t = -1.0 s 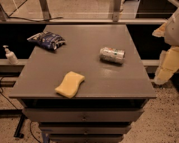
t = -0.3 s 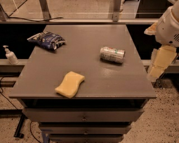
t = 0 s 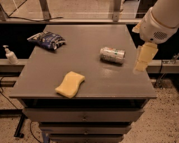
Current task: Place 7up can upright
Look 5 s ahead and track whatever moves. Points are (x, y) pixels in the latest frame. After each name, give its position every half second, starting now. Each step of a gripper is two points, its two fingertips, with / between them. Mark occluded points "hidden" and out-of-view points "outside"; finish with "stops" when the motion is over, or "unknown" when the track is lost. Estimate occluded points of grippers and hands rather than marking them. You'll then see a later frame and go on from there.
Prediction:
silver 7up can: (112, 55) (113, 55) (113, 55) (113, 55) (113, 55) (113, 54) (114, 54) (115, 49) (116, 44) (116, 37) (117, 33)
robot gripper: (137, 72)/(133, 31) (121, 66)/(122, 31) (111, 62)/(114, 35) (108, 60)/(112, 40) (107, 59)/(112, 43) (107, 59)/(112, 46) (107, 59)/(112, 49) (108, 54)/(112, 44) (108, 49)/(112, 40) (109, 41)/(111, 33) (110, 37)/(111, 28)

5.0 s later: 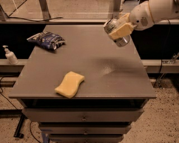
silver 7up can: (117, 33) (119, 36) (122, 41) (122, 42) (122, 42) (123, 44) (124, 47) (125, 51) (125, 52) stops
robot gripper: (110, 37)/(111, 28) (113, 40)/(115, 30) (117, 44)/(118, 34) (117, 44)/(119, 35) (117, 45)/(119, 36) (118, 47)/(120, 38) (119, 51)/(122, 41) (120, 54)/(122, 44) (121, 55)/(123, 46) (122, 57)/(124, 44) (123, 62)/(126, 39)

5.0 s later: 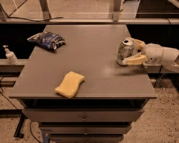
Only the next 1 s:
robot gripper: (123, 62)/(126, 39) (135, 64)/(137, 35) (150, 63)/(154, 29)

